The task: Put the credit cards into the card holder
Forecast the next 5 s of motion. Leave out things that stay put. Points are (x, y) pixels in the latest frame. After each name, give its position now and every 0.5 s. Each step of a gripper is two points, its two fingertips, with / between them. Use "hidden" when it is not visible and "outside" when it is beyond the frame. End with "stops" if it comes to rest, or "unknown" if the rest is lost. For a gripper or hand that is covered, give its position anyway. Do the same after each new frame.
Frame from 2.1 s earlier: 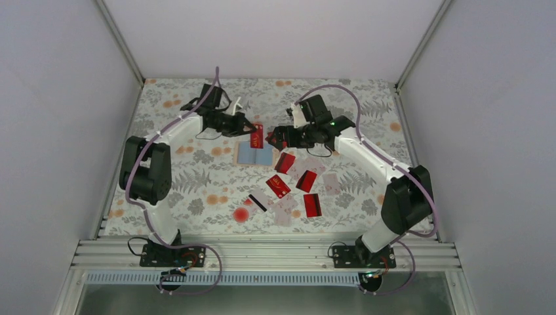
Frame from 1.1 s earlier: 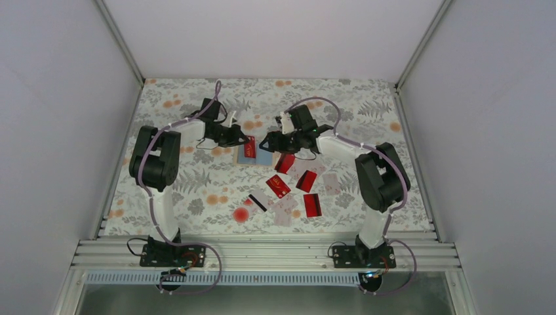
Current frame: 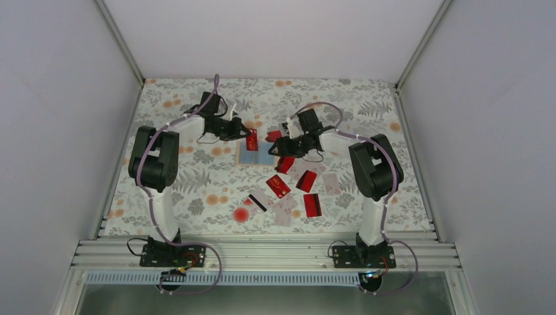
red VIP credit card: (251, 140) (254, 142) (254, 144) (254, 146) (256, 147) (257, 148) (258, 151) (258, 153) stops
robot's left gripper: (250, 134)/(250, 134) (253, 137)/(253, 137) (253, 138)/(253, 138) (253, 141)/(253, 141) (254, 143)/(255, 143) (256, 143)/(257, 143) (257, 145)/(257, 145) (256, 150)/(257, 149) (258, 149)/(258, 149) (260, 149)/(261, 149) (262, 151)/(265, 150)

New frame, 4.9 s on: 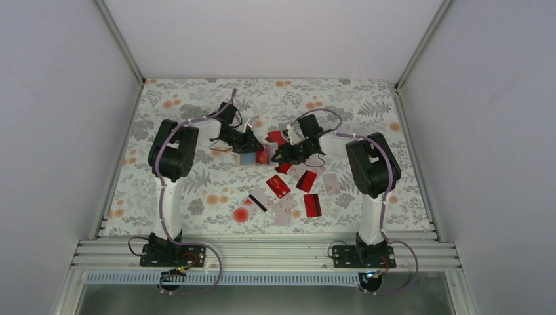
robot's left gripper: (262, 150)/(264, 149) (263, 151)/(266, 149) (258, 150)/(264, 148) (258, 151)/(266, 148) (256, 153)/(266, 149) (257, 153)/(267, 148) (257, 153)/(267, 148) (257, 153)/(266, 148) (257, 153)/(267, 148) (256, 152)/(272, 148) (249, 146)/(266, 144)
robot's right gripper: (272, 160)/(278, 161) (272, 160)/(278, 161) (271, 159)/(277, 160) (271, 159)/(277, 160) (270, 157)/(276, 158) (268, 156)/(274, 158) (267, 156)/(273, 157) (267, 155)/(272, 157) (267, 155)/(273, 156) (270, 153)/(276, 155) (271, 147)/(277, 148)

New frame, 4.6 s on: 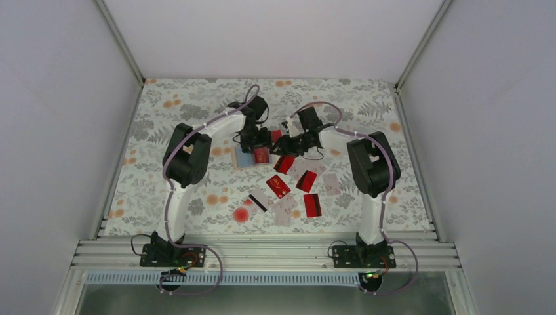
robot's left gripper: (255, 152)/(271, 149) (249, 143)/(264, 142) (246, 152)/(250, 152) (248, 151)/(250, 151) (249, 153)/(249, 153) (252, 153)/(253, 153) (254, 153)/(254, 153) (244, 153)/(244, 153) (235, 154)/(239, 154) (216, 154)/(230, 153) (220, 159)/(233, 154)
robot's right gripper: (270, 152)/(276, 153) (271, 146)/(277, 148) (266, 151)/(272, 152) (265, 153)/(270, 154) (264, 154)/(270, 155) (264, 156)/(270, 157) (264, 157)/(269, 157) (264, 157)/(269, 158) (266, 154)/(272, 155) (267, 145)/(279, 145) (266, 144)/(281, 143)

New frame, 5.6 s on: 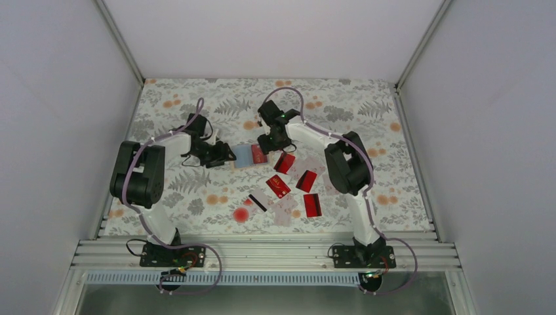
beige card holder with blue sleeves: (249, 156) (250, 156) (251, 155) (252, 155) (256, 154) (259, 154) (261, 154) stops
robot's left gripper: (224, 163)/(235, 158) (230, 162)/(240, 157) (232, 160)/(241, 155) (236, 154)/(244, 149) (253, 145)/(261, 142) (262, 151)/(269, 149) (260, 143)/(265, 142) (248, 151)/(250, 151) (259, 158)/(261, 158) stops
robot's right gripper: (263, 150)/(276, 145) (267, 148)/(272, 146) (269, 153)/(270, 153) (269, 153)/(270, 153) (269, 153)/(270, 152) (278, 152)/(279, 152) (278, 154)/(278, 154) (277, 154)/(278, 154) (275, 153)/(276, 153) (273, 154)/(274, 154) (266, 153)/(272, 154)

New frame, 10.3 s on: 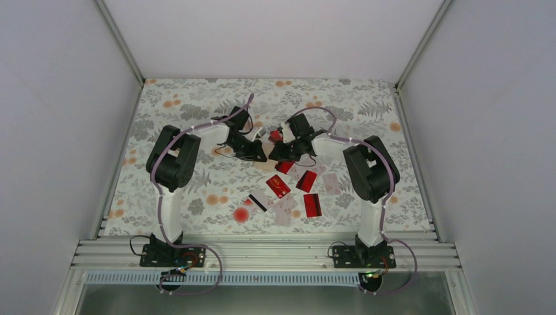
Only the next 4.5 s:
robot's left gripper: (265, 161)/(266, 161) (265, 161)/(266, 161) (265, 161)/(266, 161) (264, 160)/(265, 160) (247, 153)/(251, 152) (246, 154)/(253, 154) (248, 153)/(253, 153) (249, 153)/(254, 153) (247, 148)/(254, 147) (225, 113)/(249, 116)
robot's right gripper: (269, 157)/(271, 158) (269, 157)/(270, 157) (267, 155)/(268, 155) (266, 155)/(267, 155) (261, 153)/(262, 153) (262, 154)/(262, 154) (260, 152)/(261, 152) (262, 152)/(264, 152) (260, 137)/(262, 137) (277, 98)/(303, 92)

